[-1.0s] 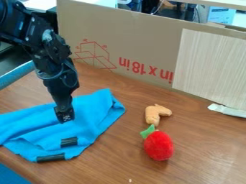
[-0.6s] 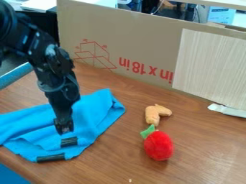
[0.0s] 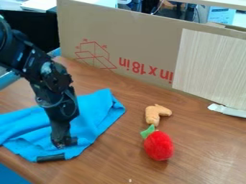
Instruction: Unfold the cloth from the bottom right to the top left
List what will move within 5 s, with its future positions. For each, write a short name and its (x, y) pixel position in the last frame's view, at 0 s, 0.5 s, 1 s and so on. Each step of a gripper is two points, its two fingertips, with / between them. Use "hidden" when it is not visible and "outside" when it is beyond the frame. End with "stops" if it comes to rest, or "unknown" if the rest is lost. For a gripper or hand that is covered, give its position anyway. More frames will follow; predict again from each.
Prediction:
blue cloth: (61, 125) (61, 125) (61, 125) (61, 125) (61, 125) (61, 123) (62, 115) (62, 107) (63, 102) stops
black robot gripper: (62, 149)/(58, 143) (63, 152)/(59, 145) (65, 160)/(61, 151) (65, 161)/(63, 152) (66, 162)/(65, 157) (64, 155)/(63, 150) (65, 128)/(63, 124) (65, 101)/(63, 98) (65, 79)/(63, 77) (64, 65)/(61, 63) (67, 68)/(65, 66)

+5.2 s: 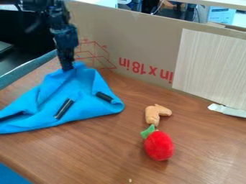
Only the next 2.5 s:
blue cloth: (63, 101) (63, 100) (65, 98) (62, 94) (55, 88) (54, 92)
black robot gripper: (69, 70)/(67, 68) (69, 70)/(67, 68) (68, 70)/(66, 68) (65, 61)/(63, 60) (58, 52)/(57, 50) (60, 56)/(56, 51)

